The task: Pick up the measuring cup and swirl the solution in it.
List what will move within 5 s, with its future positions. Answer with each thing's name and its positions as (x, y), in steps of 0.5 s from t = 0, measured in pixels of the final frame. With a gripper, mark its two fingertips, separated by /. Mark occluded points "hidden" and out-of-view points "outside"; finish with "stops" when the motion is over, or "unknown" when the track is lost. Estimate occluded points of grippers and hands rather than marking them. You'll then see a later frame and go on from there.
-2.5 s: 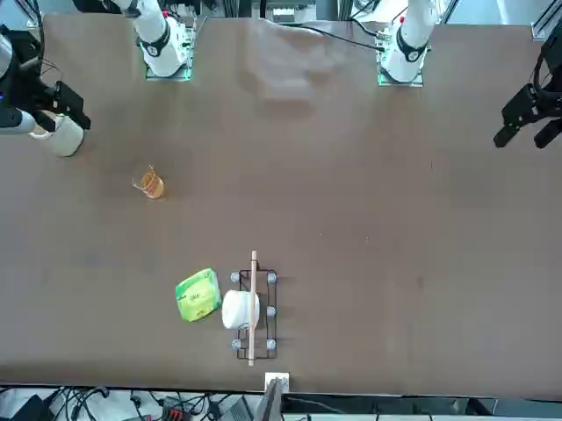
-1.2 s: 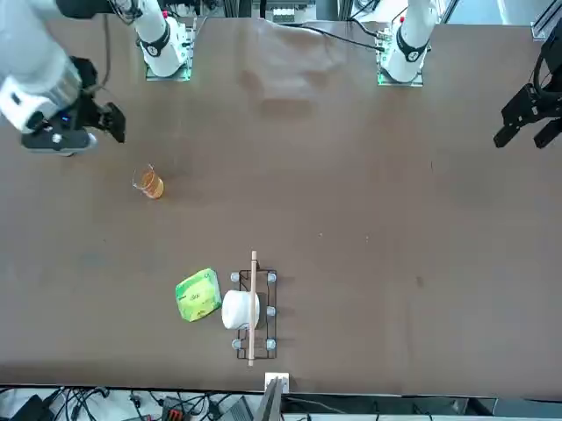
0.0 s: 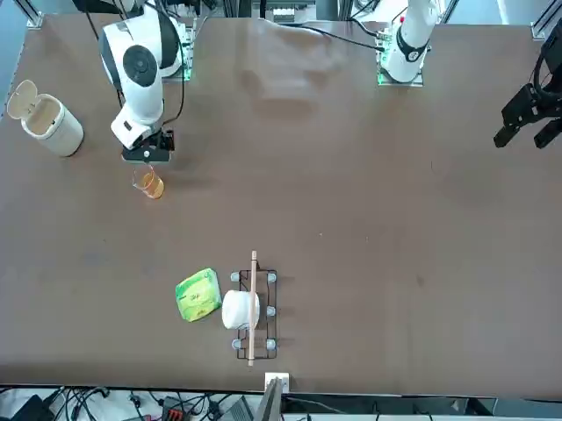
left gripper: (171, 155)/(148, 156) (169, 159)/(146, 160) (169, 164)/(146, 165) (170, 166)/(147, 167) (170, 168)/(148, 169) (170, 169)/(148, 170) (169, 169)/(148, 170) (169, 169)/(148, 170) (168, 170)/(148, 171) (163, 172)/(143, 174) (163, 172)/(143, 175)

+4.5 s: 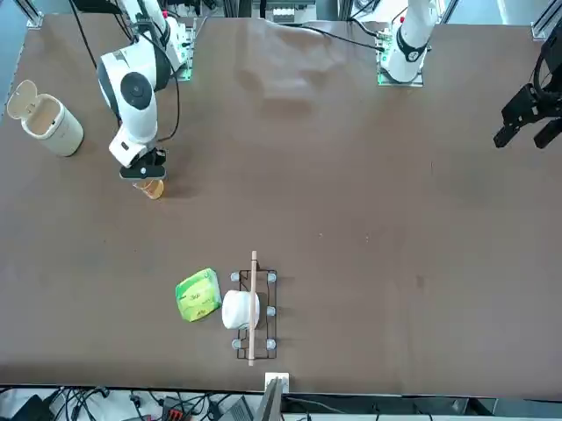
left gripper: (163, 172)/(143, 174) (163, 172)/(143, 175) (158, 170)/(139, 175) (156, 167)/(139, 173) (155, 165)/(138, 173) (148, 166)/(133, 176) (147, 170)/(132, 179) (155, 172)/(138, 180) (156, 171)/(139, 179) (150, 169)/(135, 178) (145, 170)/(130, 180)

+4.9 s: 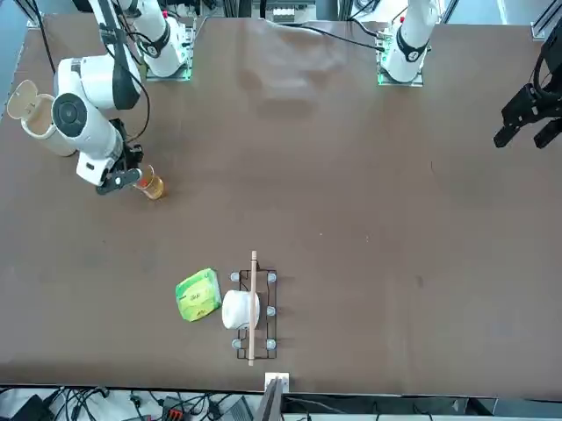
left gripper: (145, 169)/(130, 179) (150, 173)/(133, 183) (158, 175)/(141, 183) (154, 172)/(137, 182) (149, 170)/(133, 180) (144, 171)/(129, 182) (146, 176)/(130, 187) (149, 174)/(133, 186) (148, 169)/(132, 180) (146, 171)/(130, 183) (144, 174)/(128, 185)

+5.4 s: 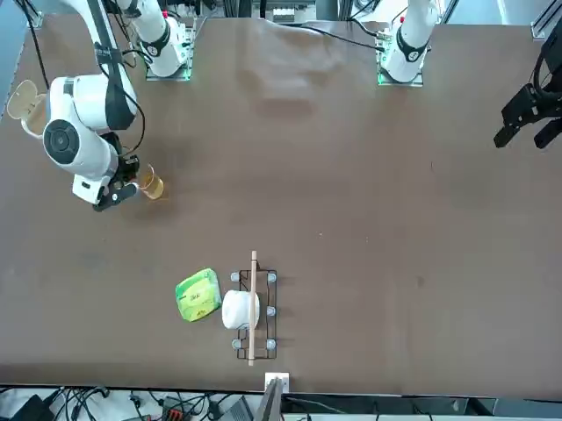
left gripper: (142, 175)/(126, 187) (149, 178)/(133, 189) (158, 178)/(139, 187) (160, 177)/(140, 185) (161, 177)/(140, 184) (162, 176)/(140, 182) (162, 175)/(140, 182) (164, 175)/(138, 181) (143, 169)/(114, 174) (122, 163)/(91, 167) (97, 152)/(62, 154)

